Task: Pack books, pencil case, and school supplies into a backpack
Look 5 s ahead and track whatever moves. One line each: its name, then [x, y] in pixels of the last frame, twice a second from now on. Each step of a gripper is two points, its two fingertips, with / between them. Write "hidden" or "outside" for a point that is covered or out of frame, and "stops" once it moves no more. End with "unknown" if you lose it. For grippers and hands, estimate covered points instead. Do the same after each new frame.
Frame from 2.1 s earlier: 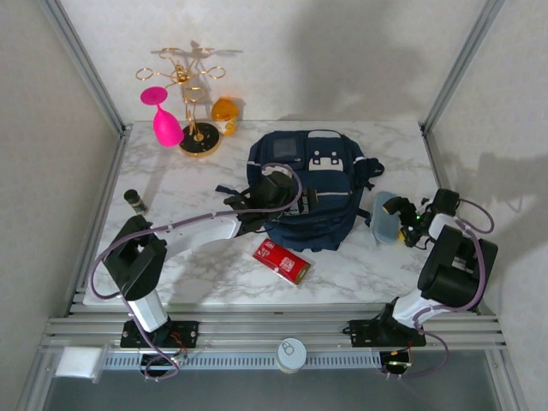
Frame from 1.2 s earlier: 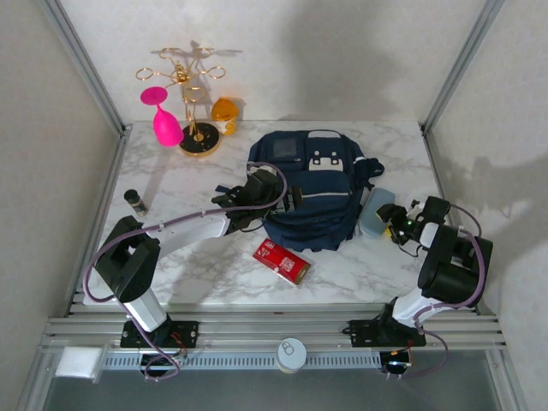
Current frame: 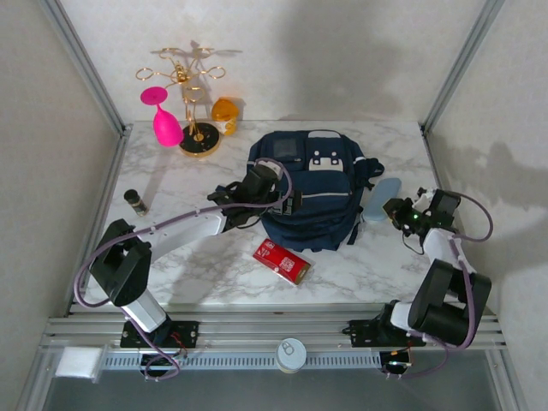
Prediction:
light blue pencil case: [382, 199] [379, 199] [377, 199] [375, 199] [375, 197] [365, 192] [335, 178] [331, 173] [330, 171] stops
left gripper: [301, 198]/[301, 205] [305, 205]/[302, 213] [308, 212]/[303, 221] [310, 216]/[304, 223] [310, 211]/[306, 216] [316, 188]/[313, 192] [319, 174]/[315, 178] [319, 172]/[316, 176] [319, 171]/[316, 176] [319, 171]/[316, 175] [312, 171]/[309, 176]
right gripper: [383, 207]/[388, 216] [381, 207]/[387, 216] [380, 206]/[386, 216] [378, 205]/[385, 216] [378, 203]/[385, 214] [370, 198]/[378, 209] [337, 184]/[345, 196] [325, 176]/[328, 187] [328, 176]/[335, 190] [331, 176]/[342, 193] [330, 181]/[343, 200]

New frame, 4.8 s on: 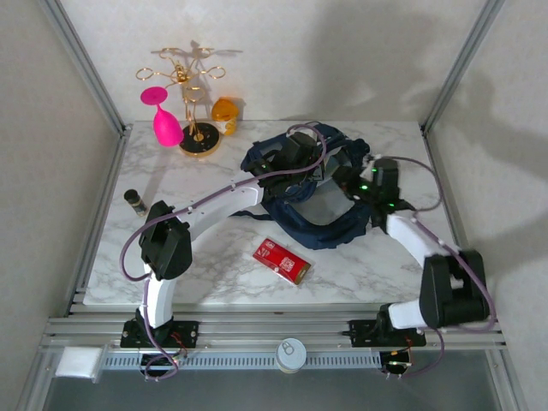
navy backpack: [311, 186] [314, 185] [318, 184] [320, 184] [321, 184] [327, 182] stops
left gripper: [319, 170]/[316, 175] [301, 173]/[299, 177] [282, 175]/[282, 180] [274, 179]/[274, 184] [281, 184]/[279, 189] [291, 190]/[289, 195] stops
right gripper: [333, 176]/[346, 194] [325, 189]/[339, 207] [316, 203]/[331, 220] [314, 208]/[329, 224] [320, 206]/[329, 218] [309, 217]/[312, 224] [311, 218]/[313, 223] [319, 220]/[322, 225] [316, 221]/[319, 226] [313, 221]/[315, 227] [312, 221]/[314, 227]

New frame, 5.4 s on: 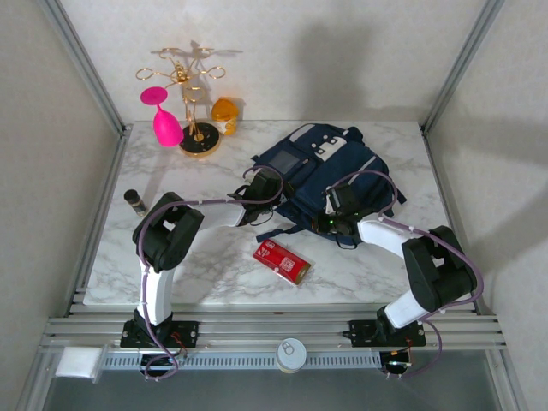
navy backpack: [327, 182] [326, 182] [326, 182] [322, 181] [306, 178] [313, 179] [315, 180] stops
left gripper: [293, 190]/[290, 195] [299, 195]/[292, 207] [314, 202]/[308, 214] [307, 205]/[304, 211] [281, 194]/[279, 199] [297, 203]/[295, 208] [302, 203]/[299, 208] [303, 202]/[301, 207] stops
right gripper: [313, 221]/[314, 227] [315, 218]/[316, 224] [316, 218]/[317, 223] [319, 219]/[320, 224] [323, 220]/[323, 226] [299, 211]/[299, 218] [300, 217]/[298, 224] [302, 219]/[300, 226] [305, 219]/[303, 225] [307, 217]/[304, 223] [310, 217]/[308, 223]

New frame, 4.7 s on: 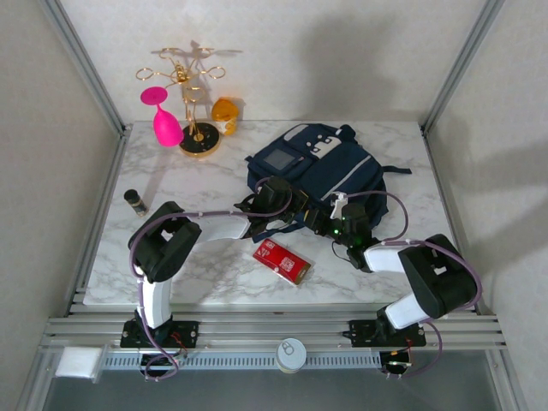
navy backpack: [318, 178] [317, 177] [317, 176] [312, 176] [312, 176] [303, 175] [295, 175] [293, 175] [290, 175] [282, 176] [277, 176]
left gripper: [307, 199]/[305, 205] [305, 198]/[302, 203] [301, 195]/[299, 200] [283, 190]/[280, 197] [319, 204]/[315, 211] [284, 195]/[281, 201] [261, 189]/[258, 196] [279, 192]/[275, 207] [278, 196]/[275, 206] [258, 196]/[255, 202] [246, 193]/[243, 198]
right gripper: [307, 216]/[305, 222] [313, 218]/[311, 224] [320, 221]/[319, 227] [320, 215]/[320, 222] [318, 216]/[318, 223] [314, 211]/[314, 218] [309, 208]/[309, 215] [302, 208]/[302, 215] [305, 209]/[306, 216] [314, 199]/[314, 206] [314, 189]/[314, 196]

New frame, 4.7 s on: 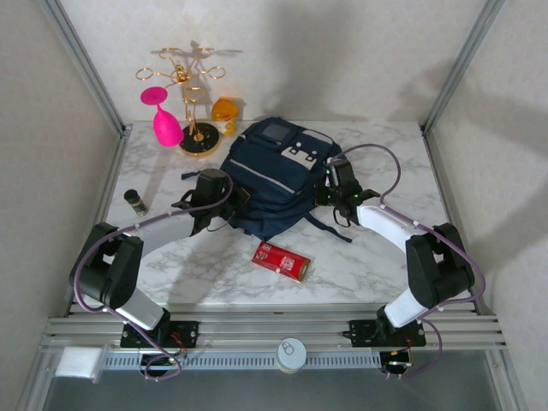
navy backpack: [277, 176] [276, 176] [276, 176] [277, 175] [277, 173] [290, 176] [300, 178] stops
left gripper: [249, 196]/[246, 201] [244, 191]/[241, 196] [242, 189]/[239, 194] [247, 189]/[243, 194] [251, 183]/[247, 189] [248, 168]/[245, 174] [266, 172]/[262, 181] [292, 185]/[285, 198] [300, 189]/[293, 202] stops
right gripper: [316, 192]/[316, 199] [312, 188]/[312, 194] [304, 180]/[304, 187] [296, 172]/[296, 179] [298, 166]/[298, 173] [303, 171]/[302, 177] [307, 175]/[304, 180] stops

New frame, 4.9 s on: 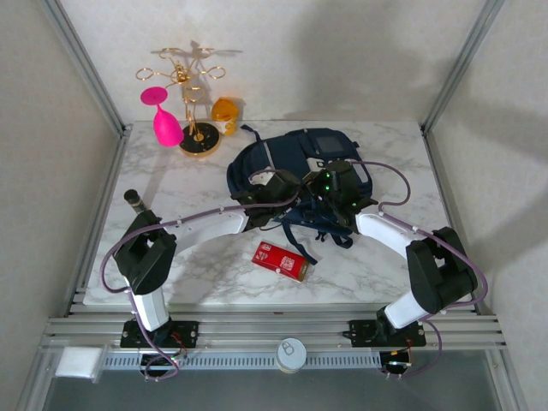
left gripper: [302, 193]/[296, 204] [298, 193]/[294, 201] [294, 192]/[291, 199] [294, 194]/[291, 200] [299, 195]/[296, 200] [302, 193]/[298, 199] [297, 195]/[294, 201] [290, 198]/[288, 204] [285, 200]/[283, 206] [282, 200]/[280, 206] [285, 195]/[283, 202]
right gripper: [307, 176]/[304, 182] [307, 176]/[304, 181] [307, 176]/[304, 181] [307, 176]/[304, 181] [307, 175]/[305, 180] [309, 173]/[306, 178] [306, 173]/[309, 183] [303, 172]/[313, 189] [299, 172]/[313, 193] [292, 173]/[298, 186] [297, 173]/[306, 186]

